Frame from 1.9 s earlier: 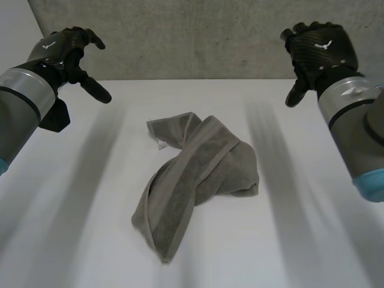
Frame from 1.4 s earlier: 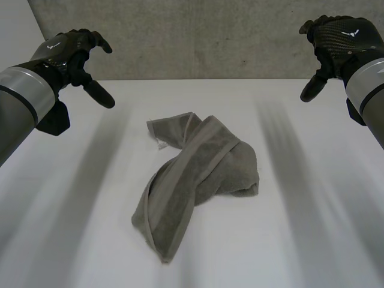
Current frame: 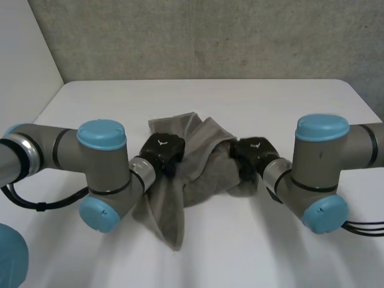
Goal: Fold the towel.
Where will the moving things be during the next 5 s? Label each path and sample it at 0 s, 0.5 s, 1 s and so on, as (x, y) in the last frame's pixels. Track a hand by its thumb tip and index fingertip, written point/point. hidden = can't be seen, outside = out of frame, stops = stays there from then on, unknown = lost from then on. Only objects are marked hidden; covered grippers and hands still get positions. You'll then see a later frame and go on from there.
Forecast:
gray towel: (194, 174) (210, 181) (224, 189) (225, 192) (225, 192) (224, 190) (214, 182) (210, 188) (198, 178) (185, 166) (171, 155)
left robot hand: (171, 175)/(180, 160) (137, 163)/(144, 145) (112, 149)/(118, 128) (200, 170)/(216, 143) (209, 199)/(237, 176) (203, 182)/(217, 171) (177, 166)/(186, 157) (165, 168)/(173, 161) (156, 170)/(165, 160) (147, 172)/(156, 158) (138, 174)/(148, 156)
right robot hand: (243, 178)/(232, 156) (233, 208)/(211, 176) (231, 223)/(203, 176) (294, 203)/(272, 146) (300, 224)/(277, 165) (256, 263)/(230, 197) (221, 227)/(211, 208) (211, 241)/(200, 218) (214, 224)/(203, 202) (218, 204)/(206, 184) (223, 185)/(210, 166)

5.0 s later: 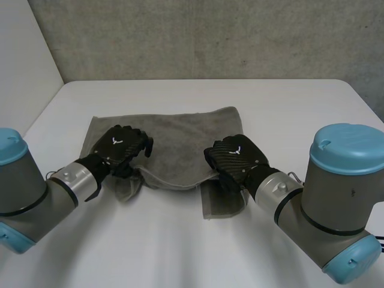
gray towel: (170, 154) (169, 152) (168, 151) (167, 153) (166, 154) (166, 154) (160, 143) (194, 156) (200, 64) (198, 93) (196, 138)
left robot hand: (137, 174)/(148, 155) (137, 179)/(144, 161) (133, 177)/(136, 161) (106, 153)/(111, 137) (79, 128)/(85, 112) (80, 130)/(86, 114) (79, 128)/(86, 112) (88, 134)/(102, 119) (97, 68)/(109, 51) (114, 111)/(123, 98) (116, 158)/(120, 147)
right robot hand: (223, 183)/(210, 164) (233, 167)/(222, 151) (239, 159)/(231, 143) (237, 181)/(228, 157) (234, 202)/(226, 172) (208, 218)/(200, 184) (219, 163)/(214, 140) (282, 140)/(262, 124) (280, 68)/(263, 46) (271, 114)/(256, 95) (273, 162)/(262, 146)

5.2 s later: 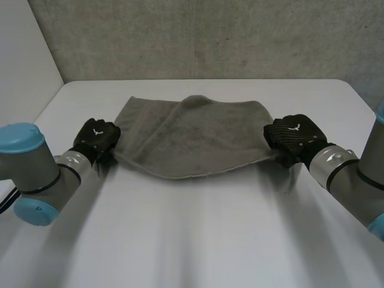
gray towel: (197, 138) (201, 143) (204, 144) (200, 134) (198, 120) (196, 107) (196, 108) (198, 131) (200, 136) (198, 135) (195, 140)
left robot hand: (112, 160)/(114, 147) (105, 145)/(109, 133) (103, 131)/(108, 121) (104, 129)/(109, 120) (101, 106)/(107, 95) (97, 67)/(104, 55) (100, 69)/(108, 57) (113, 135)/(120, 124) (111, 143)/(116, 134) (100, 132)/(105, 122) (71, 120)/(78, 106)
right robot hand: (279, 160)/(269, 145) (282, 184)/(271, 158) (280, 197)/(268, 168) (286, 160)/(278, 139) (292, 112)/(285, 95) (295, 65)/(286, 47) (289, 68)/(278, 50) (271, 147)/(256, 131) (286, 173)/(275, 153) (298, 168)/(287, 151) (327, 137)/(313, 125)

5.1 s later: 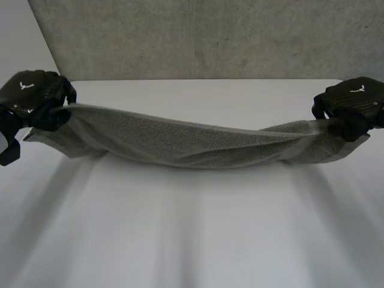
gray towel: (195, 141) (193, 147) (194, 150) (195, 152) (197, 152) (207, 154) (210, 156) (212, 157) (213, 158) (212, 158) (216, 160)
left robot hand: (65, 118)/(72, 103) (91, 120)/(96, 109) (95, 124)/(103, 100) (100, 136)/(111, 101) (107, 170)/(119, 134) (110, 170)/(122, 132) (123, 169)/(137, 130) (135, 168)/(151, 127) (164, 166)/(179, 128) (176, 163)/(186, 130) (147, 159)/(155, 124)
right robot hand: (334, 130)/(319, 118) (295, 124)/(283, 114) (297, 132)/(281, 103) (297, 147)/(279, 109) (301, 180)/(289, 164) (317, 167)/(307, 153) (305, 179)/(289, 154) (293, 190)/(270, 154) (282, 199)/(257, 155) (273, 194)/(252, 160) (274, 177)/(259, 158)

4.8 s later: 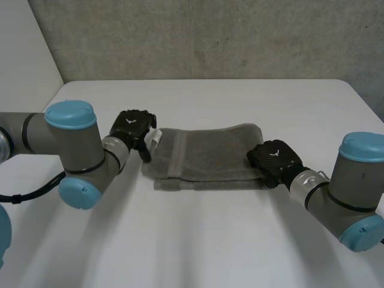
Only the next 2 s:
gray towel: (209, 158) (227, 163) (213, 166) stops
left robot hand: (148, 160)/(154, 127) (146, 157)/(157, 118) (143, 149)/(152, 108) (172, 148)/(175, 107) (212, 190)/(220, 153)
right robot hand: (266, 183)/(251, 163) (285, 169)/(272, 151) (218, 170)/(195, 144) (238, 172)/(214, 122) (262, 169)/(246, 119)

